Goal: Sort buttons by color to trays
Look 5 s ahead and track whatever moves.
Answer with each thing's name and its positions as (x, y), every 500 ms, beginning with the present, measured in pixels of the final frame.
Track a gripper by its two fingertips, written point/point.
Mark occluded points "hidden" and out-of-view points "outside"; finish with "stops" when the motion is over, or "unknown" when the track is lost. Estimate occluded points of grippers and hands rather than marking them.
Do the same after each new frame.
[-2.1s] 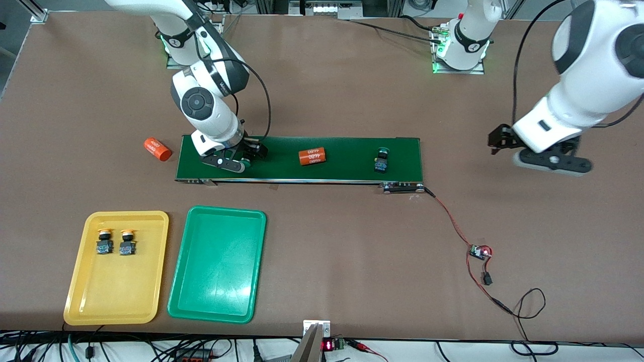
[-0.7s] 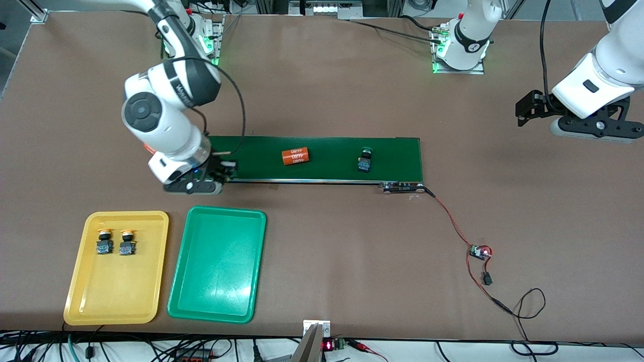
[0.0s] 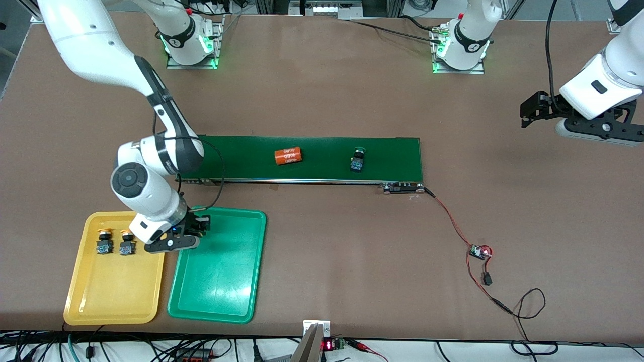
black push button with green cap: (357, 160) (351, 160) (345, 160) (339, 160) (333, 159) (328, 159) (322, 159) (316, 159) (310, 159) (304, 158) hidden
orange cylinder with white lettering: (288, 156) (282, 156) (276, 156) (270, 156) (263, 156) (258, 156) (253, 156) (247, 156) (241, 156) (235, 156) (229, 156)
robot's right gripper: (190, 235)/(204, 233) (196, 240)/(209, 238) (205, 239)/(222, 236) (193, 240)/(221, 236) (178, 209)/(208, 210) (216, 165)/(246, 170) (248, 148)/(278, 152) (267, 145)/(294, 152) (277, 145)/(303, 152) (285, 147)/(311, 155) (287, 153)/(312, 160)

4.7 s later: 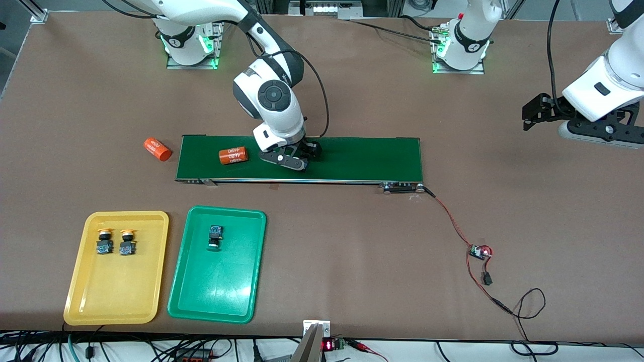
black push button with green cap: (302, 158) hidden hidden hidden hidden hidden hidden (240, 244) stops
orange cylinder with white lettering: (232, 156) (227, 156) (221, 156) (215, 156) (210, 156) (204, 157) (199, 157) hidden (187, 160) (180, 162) (172, 164)
robot's right gripper: (286, 149)/(312, 156) (286, 156)/(310, 162) (287, 165)/(298, 167) (253, 189)/(267, 190) (221, 222)/(235, 222) (230, 239)/(243, 238) (227, 246)/(246, 244) (211, 242)/(240, 240) (144, 203)/(180, 203) (65, 158)/(106, 160) (44, 134)/(84, 137)

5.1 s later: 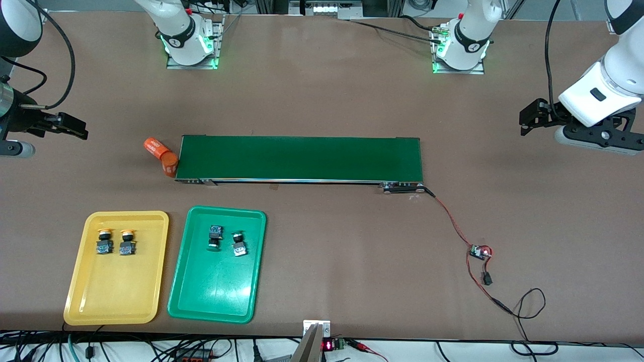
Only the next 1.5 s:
orange cylinder with white lettering: (169, 164) (150, 182) stops
robot's right gripper: (46, 134)/(85, 136) (50, 120)/(90, 122) (55, 118)/(95, 119) (55, 118)/(95, 119)

